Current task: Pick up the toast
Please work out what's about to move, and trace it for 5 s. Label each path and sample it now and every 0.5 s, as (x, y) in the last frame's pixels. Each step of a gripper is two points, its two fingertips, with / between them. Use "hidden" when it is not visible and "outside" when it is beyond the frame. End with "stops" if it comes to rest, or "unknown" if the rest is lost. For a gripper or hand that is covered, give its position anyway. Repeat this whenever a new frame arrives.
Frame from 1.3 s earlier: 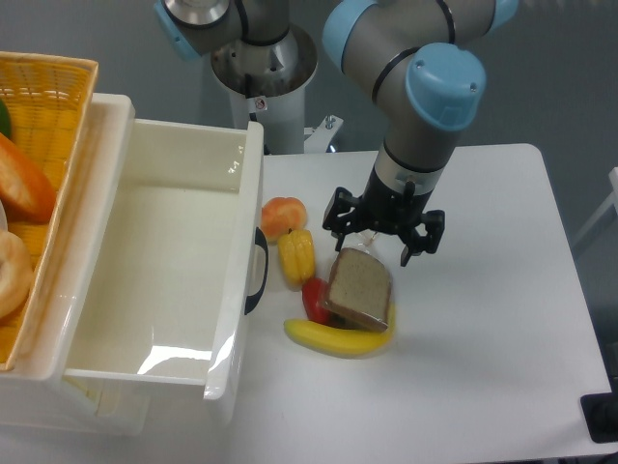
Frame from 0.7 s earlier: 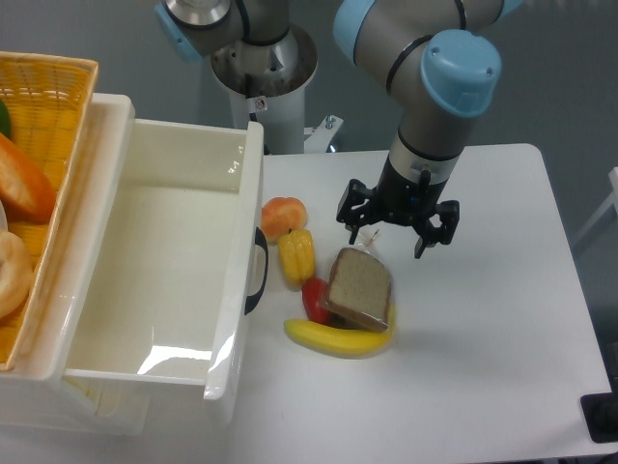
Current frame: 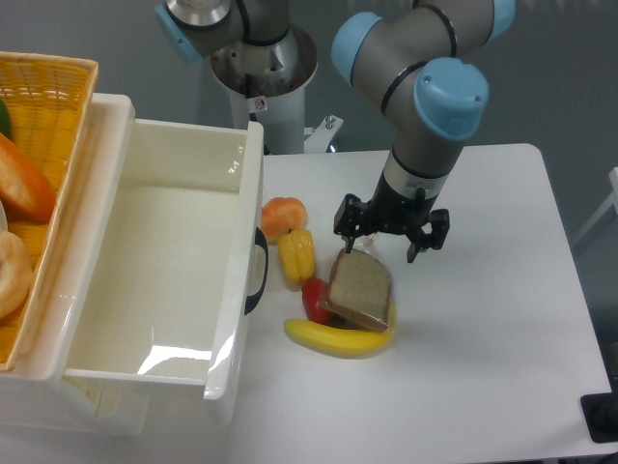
toast slice in plastic wrap: (358, 288) (358, 288) (358, 288) (358, 288) (358, 289) (361, 290) (366, 292) (372, 290) stops
gripper: (407, 258)/(350, 250) (384, 266)/(332, 257) (363, 279)/(313, 268) (358, 282)/(310, 271) (357, 283)/(309, 273) (362, 288)/(314, 280) (366, 288)/(318, 279) (400, 287)/(350, 281) (427, 285)/(378, 277) (428, 302)/(381, 289) (426, 306)/(380, 292)

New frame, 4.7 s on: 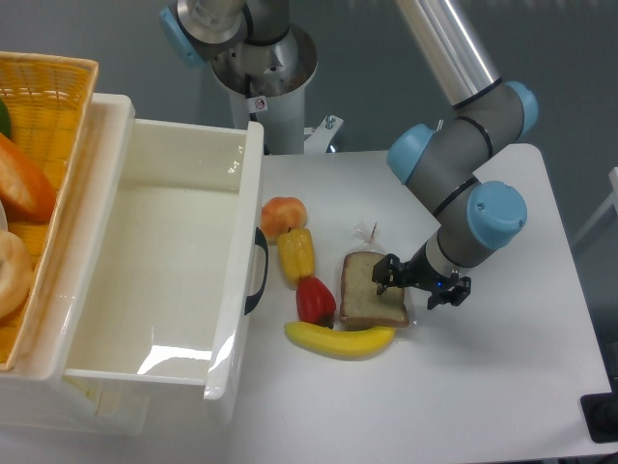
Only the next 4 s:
toast slice in plastic wrap: (374, 290) (373, 290) (372, 291) (371, 290) (375, 287) (389, 281) (410, 264) (408, 246) (410, 243)
yellow banana: (343, 340) (343, 340) (343, 341) (348, 349) (353, 357) stops
gripper: (428, 304)/(382, 290) (423, 305)/(378, 291) (420, 306)/(375, 291) (406, 303)/(380, 295) (394, 296)/(390, 295) (415, 281)/(415, 281) (441, 255)/(441, 255) (433, 239)/(433, 239) (435, 235)/(435, 235)

